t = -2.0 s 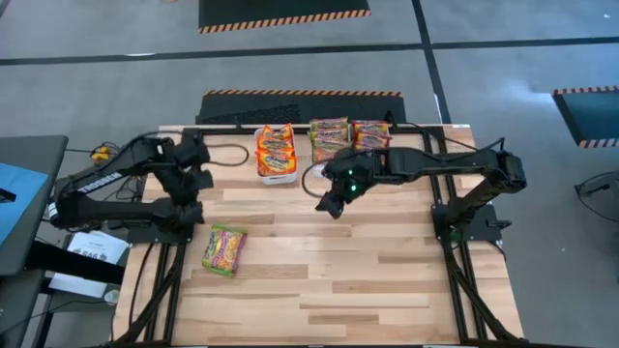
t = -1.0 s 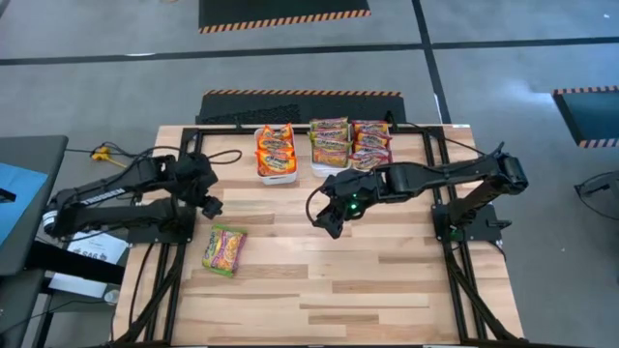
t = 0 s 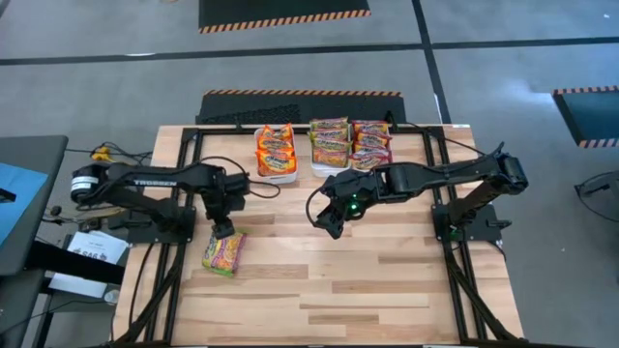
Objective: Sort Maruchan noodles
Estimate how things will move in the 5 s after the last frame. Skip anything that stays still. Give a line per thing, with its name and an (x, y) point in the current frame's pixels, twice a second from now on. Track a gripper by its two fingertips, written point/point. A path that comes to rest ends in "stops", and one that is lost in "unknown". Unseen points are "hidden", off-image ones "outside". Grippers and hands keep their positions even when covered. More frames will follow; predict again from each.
green Maruchan noodle packet: (224, 250) (223, 252) (232, 251) (240, 249) (249, 242) (259, 225) (275, 217) (287, 214) (293, 212) stops
robot's left gripper: (223, 226)/(226, 234) (226, 234)/(227, 242) (227, 243)/(228, 246) (241, 242)/(241, 242) (244, 233)/(244, 233) (254, 210)/(254, 211) (276, 200)/(276, 200) (292, 200)/(292, 200) (300, 198)/(300, 198) stops
robot's right gripper: (313, 226)/(318, 218) (313, 226)/(318, 218) (313, 226)/(318, 218) (312, 225)/(317, 218) (310, 228)/(316, 222) (305, 214)/(311, 209) (303, 204)/(309, 200) (307, 209)/(313, 204) (307, 209)/(313, 203) (307, 204)/(314, 199) (305, 209)/(308, 206)

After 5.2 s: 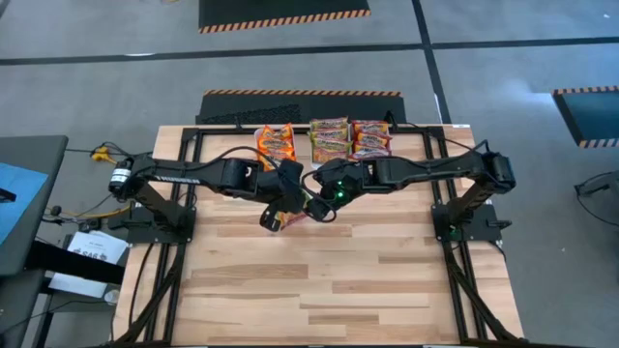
green Maruchan noodle packet: (289, 208) (293, 209) (297, 210) (301, 210) (307, 200) (324, 155) (329, 145) (329, 146) (327, 148) (328, 153) (329, 155)
robot's left gripper: (300, 199)/(299, 200) (299, 204)/(298, 206) (299, 204)/(298, 206) (286, 197)/(286, 200) (279, 192)/(279, 196) (271, 177)/(271, 181) (257, 153)/(258, 156) (255, 144)/(256, 148) stops
robot's right gripper: (306, 208)/(307, 207) (308, 210)/(308, 210) (309, 210)/(309, 210) (310, 213)/(310, 213) (316, 205)/(316, 204) (332, 164)/(332, 164) (338, 143)/(338, 143) (335, 147)/(335, 146) (336, 151)/(338, 149) (341, 158)/(349, 148) (329, 136)/(336, 125)

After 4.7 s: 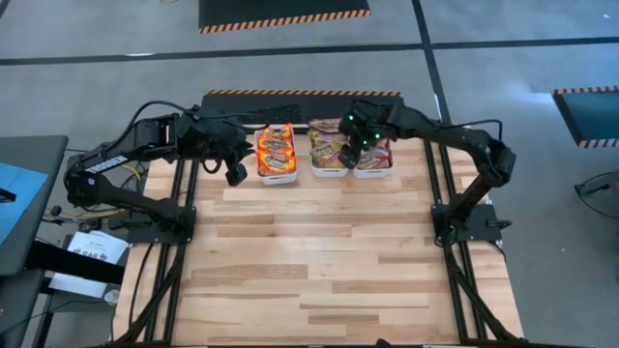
robot's right gripper: (341, 155)/(349, 144) (328, 125)/(336, 114) (320, 103)/(328, 93) (323, 135)/(329, 125) (327, 148)/(333, 137) (330, 151)/(335, 141) (333, 153)/(334, 149) (334, 137)/(334, 136) (325, 138)/(325, 138) (329, 146)/(329, 145) (333, 152)/(336, 147)

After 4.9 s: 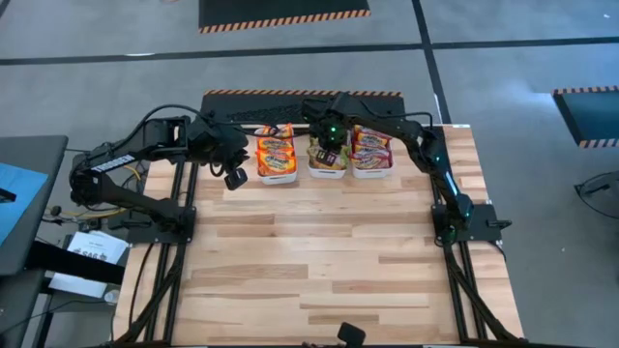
robot's left gripper: (247, 153)/(249, 156) (247, 153)/(249, 156) (247, 153)/(249, 156) (247, 153)/(249, 156) (247, 153)/(249, 156) (244, 150)/(246, 153) (236, 161)/(237, 164) (229, 182)/(230, 185) (230, 193)/(230, 196) (241, 196)/(241, 199) (243, 193)/(244, 195)
robot's right gripper: (334, 151)/(336, 147) (335, 150)/(341, 141) (329, 162)/(335, 154) (338, 168)/(343, 160) (340, 169)/(345, 162) (331, 152)/(337, 144) (317, 149)/(320, 140) (311, 169)/(314, 159) (308, 170)/(310, 161) (317, 169)/(319, 160) (365, 163)/(365, 151)

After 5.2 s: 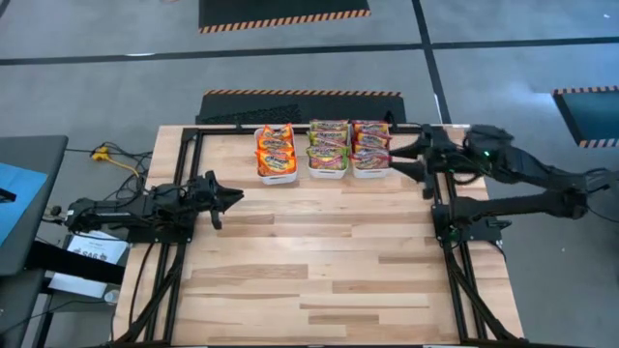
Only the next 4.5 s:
robot's right gripper: (386, 165)/(386, 153) (393, 188)/(393, 177) (390, 198)/(389, 189) (385, 199)/(385, 191) stops

